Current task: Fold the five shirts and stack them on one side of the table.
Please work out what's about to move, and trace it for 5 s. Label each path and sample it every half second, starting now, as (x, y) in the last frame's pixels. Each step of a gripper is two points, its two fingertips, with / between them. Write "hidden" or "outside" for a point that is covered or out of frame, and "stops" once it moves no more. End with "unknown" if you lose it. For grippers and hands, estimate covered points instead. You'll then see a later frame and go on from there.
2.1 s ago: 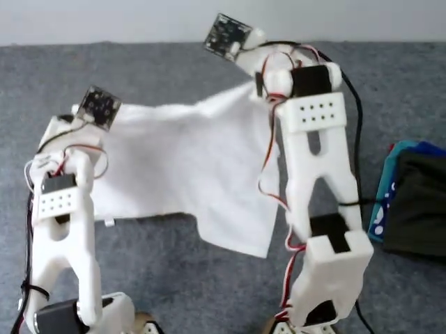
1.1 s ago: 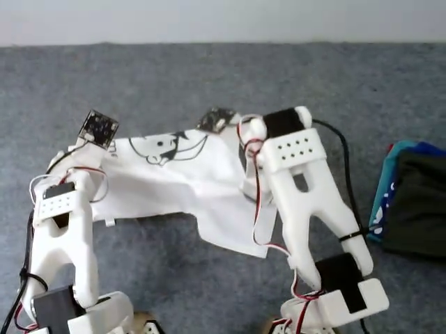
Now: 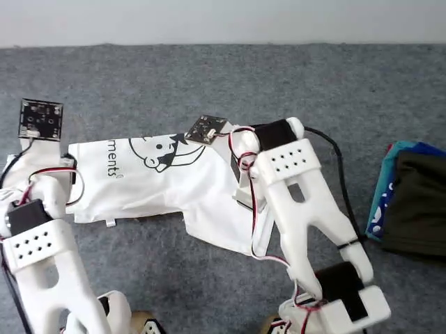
left gripper: (71, 191)/(44, 193) (84, 197)/(58, 198) (97, 203)/(72, 203) (121, 210)/(98, 207) (162, 218)/(139, 210) (202, 225)/(181, 213) (219, 235)/(202, 218) (230, 245)/(218, 224) (234, 251)/(226, 234) (235, 243)/(231, 234) (236, 223)/(233, 218)
right gripper: (251, 210)/(265, 205) (251, 215)/(262, 210) (251, 220)/(259, 216) (262, 224)/(268, 220) (288, 227)/(295, 224) (315, 230)/(322, 227) (324, 239)/(331, 236) (329, 249)/(335, 246) (330, 253)/(337, 250) stops

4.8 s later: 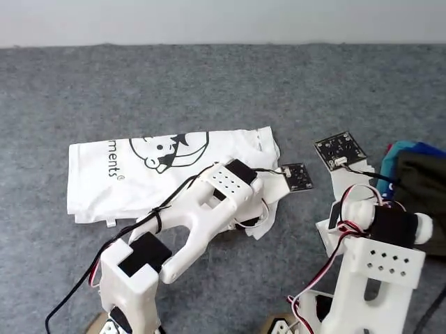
white printed T-shirt: (179, 182) (177, 177) (171, 173) stops
left gripper: (237, 228)/(234, 223) (234, 216)/(231, 212) (213, 181)/(210, 177) (215, 165)/(199, 157) (202, 162)/(184, 153) (189, 159)/(170, 148) (120, 175)/(88, 169) (97, 190)/(68, 187) (102, 176)/(82, 175) (110, 156)/(100, 155) (102, 149)/(98, 149)

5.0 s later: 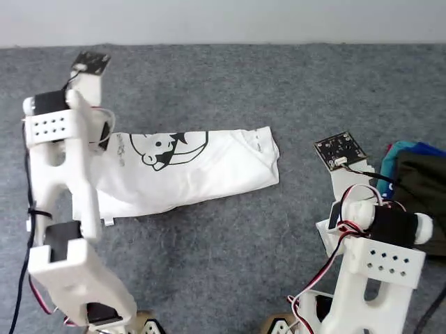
white printed T-shirt: (173, 170) (170, 173) (170, 173) (180, 170) (189, 167) (199, 164) (221, 165) (225, 165) (224, 165) (226, 167) (228, 171)
left gripper: (102, 149)/(98, 149) (82, 190)/(75, 189) (88, 174)/(67, 179) (114, 161)/(98, 164) (140, 149)/(130, 150) (166, 136)/(161, 135) (235, 150)/(230, 147) (223, 138)/(205, 133) (198, 154)/(188, 149) (200, 157)/(194, 153) (209, 155)/(203, 152)

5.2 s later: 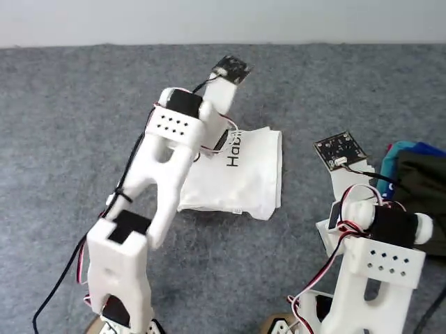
white printed T-shirt: (229, 172) (229, 172) (229, 172) (228, 172) (228, 172) (227, 173) (227, 173) (227, 173) (228, 166) (230, 158) (229, 160)
left gripper: (213, 154)/(207, 151) (218, 182)/(212, 178) (208, 200)/(202, 196) (156, 191)/(150, 189) (105, 182)/(99, 181) (63, 174)/(56, 176) (59, 177)/(52, 178) stops
right gripper: (330, 253)/(337, 250) (331, 250)/(338, 247) (331, 245)/(338, 242) (305, 211)/(317, 207) (280, 177)/(297, 171) (259, 149)/(280, 142) (256, 146)/(278, 138) (258, 146)/(275, 140) (262, 140)/(271, 136) (259, 134)/(269, 131) (248, 152)/(267, 146)

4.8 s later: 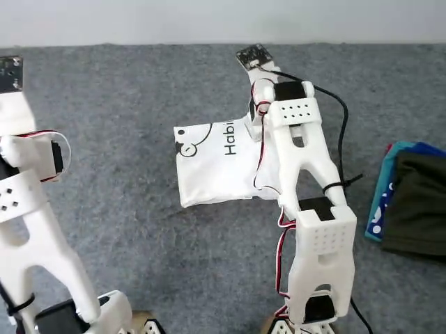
white printed T-shirt: (229, 160) (229, 160) (235, 165) (261, 178) (277, 169) (278, 163) (278, 163) (278, 163) (282, 162) (296, 159) (332, 159)
left gripper: (57, 177)/(50, 179) (57, 177)/(50, 179) (57, 177)/(50, 179) (57, 177)/(50, 179) (59, 180)/(52, 181) (61, 184)/(54, 185) (61, 184)/(54, 185) (56, 187)/(49, 189) (32, 202)/(25, 205) (27, 205)/(20, 207) (27, 205)/(20, 207)
right gripper: (255, 141)/(271, 136) (241, 162)/(260, 157) (250, 166)/(260, 163) (284, 172)/(290, 170) (303, 148)/(314, 144) (293, 132)/(316, 128) (267, 136)/(299, 145) (264, 144)/(295, 161) (276, 156)/(293, 167) (294, 153)/(300, 156) (316, 145)/(323, 148)

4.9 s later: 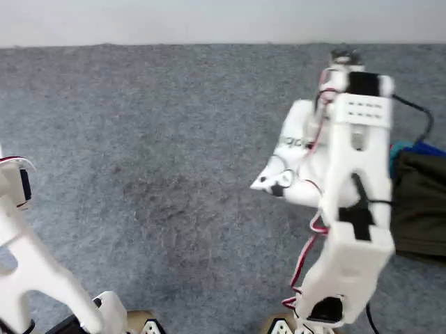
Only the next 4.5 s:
white printed T-shirt: (317, 156) (392, 173) (439, 188) (444, 196) (444, 200) (441, 206) (438, 203) (434, 200) (438, 205) (439, 205)
right gripper: (316, 145)/(323, 148) outside outside outside outside (426, 217)/(440, 219) (420, 188)/(433, 192) outside outside outside

